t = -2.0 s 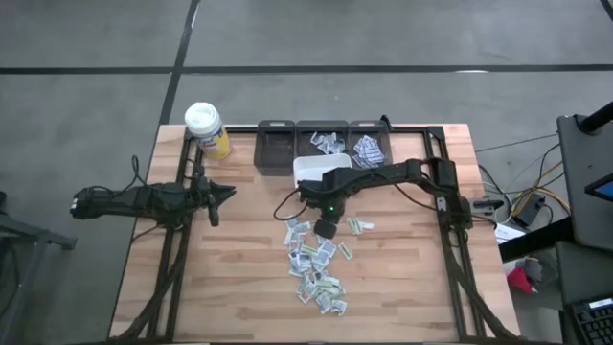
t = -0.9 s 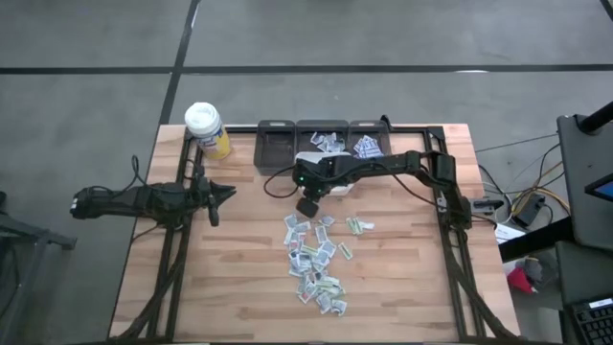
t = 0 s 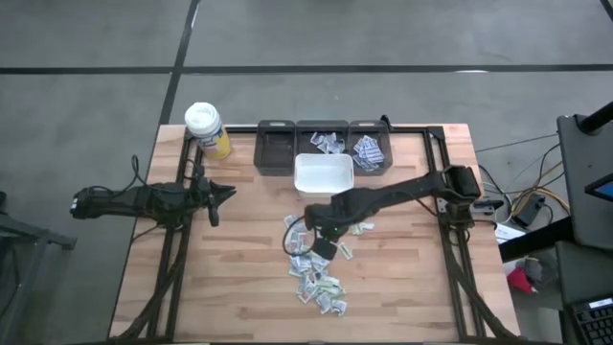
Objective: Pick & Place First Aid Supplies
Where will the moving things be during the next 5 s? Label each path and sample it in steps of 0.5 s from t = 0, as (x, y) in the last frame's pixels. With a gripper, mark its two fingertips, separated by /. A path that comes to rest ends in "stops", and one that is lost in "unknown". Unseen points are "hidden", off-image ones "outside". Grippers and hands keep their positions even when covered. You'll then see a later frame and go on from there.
robot's right gripper: (326, 236)/(326, 236) (332, 235)/(332, 234) (327, 230)/(332, 225) (329, 225)/(335, 221) (326, 223)/(333, 219) (328, 227)/(334, 224) (336, 233)/(342, 229) (334, 231)/(340, 227) (335, 233)/(340, 228) (340, 234)/(344, 231) (341, 228)/(341, 228)

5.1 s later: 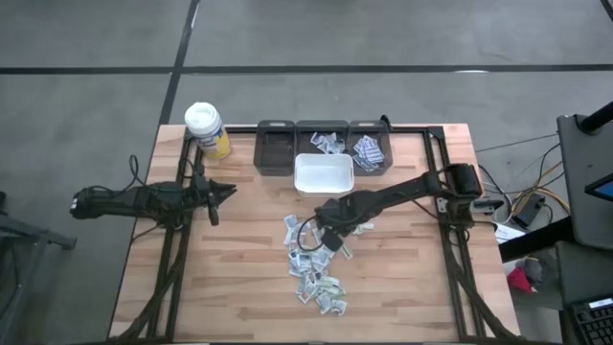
robot's right gripper: (340, 228)/(340, 228) (308, 210)/(308, 210) (323, 143)/(323, 143) (333, 134)/(333, 134) (330, 139)/(330, 139) (326, 136)/(326, 136) (325, 139)/(327, 136) (328, 141)/(330, 138) (324, 172)/(324, 169) (330, 218)/(330, 218) (336, 240)/(336, 239)

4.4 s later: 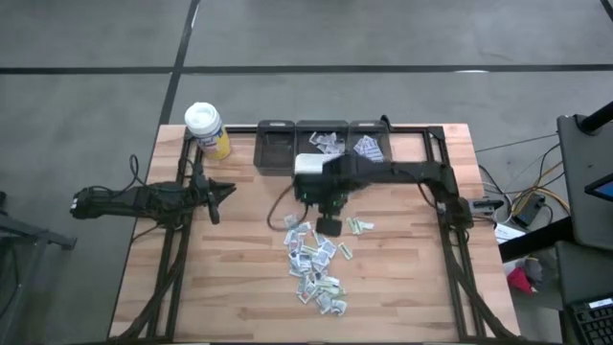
robot's right gripper: (327, 210)/(327, 209) (334, 237)/(334, 236) (333, 248)/(333, 247) (329, 252)/(331, 245) (330, 253)/(332, 246) (329, 248)/(332, 240) (328, 251)/(331, 243) (331, 246)/(333, 241) (332, 241)/(332, 241) (332, 235)/(332, 235) (284, 185)/(284, 184)

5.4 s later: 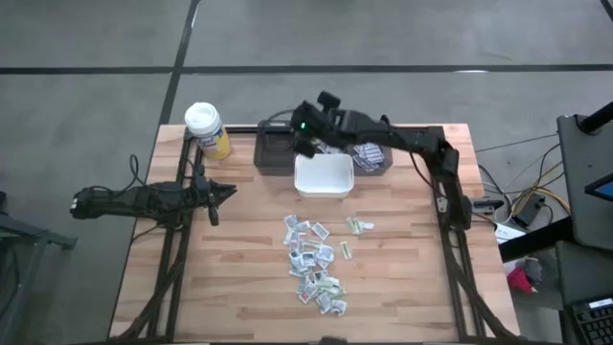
robot's right gripper: (308, 119)/(308, 119) (327, 125)/(327, 125) (334, 137)/(334, 137) (334, 137)/(334, 137) (331, 136)/(331, 136) (330, 137)/(330, 137) (324, 130)/(327, 125) (337, 159)/(340, 154) (344, 206)/(345, 200) (345, 241)/(345, 237) (326, 253)/(326, 248)

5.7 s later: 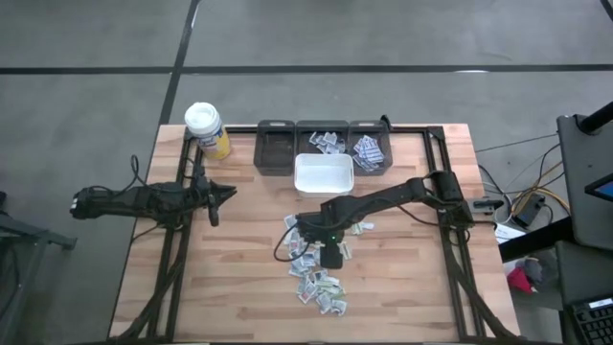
robot's right gripper: (326, 255)/(327, 244) (330, 256)/(330, 246) (330, 253)/(330, 248) (330, 252)/(330, 250) (333, 250)/(333, 250) (329, 245)/(329, 244) (302, 217)/(302, 217) (316, 134)/(317, 133) (336, 135)/(337, 134) (337, 139)/(338, 139) (334, 141)/(334, 140)

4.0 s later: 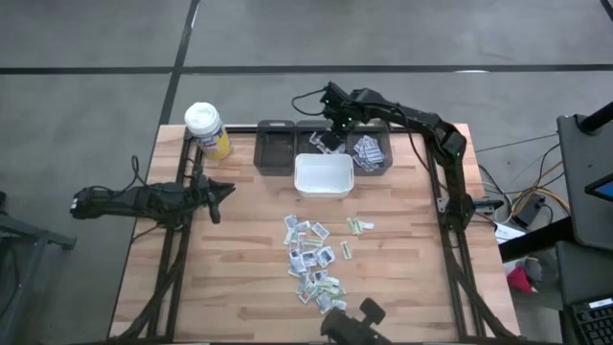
robot's right gripper: (336, 135)/(337, 134) (337, 139)/(338, 139) (334, 141)/(334, 140) (333, 140)/(334, 138) (334, 142)/(336, 137) (327, 196)/(327, 194) (344, 251)/(343, 248) (342, 276)/(342, 273) (341, 282)/(341, 279) (343, 306)/(343, 300) (339, 315)/(341, 306)

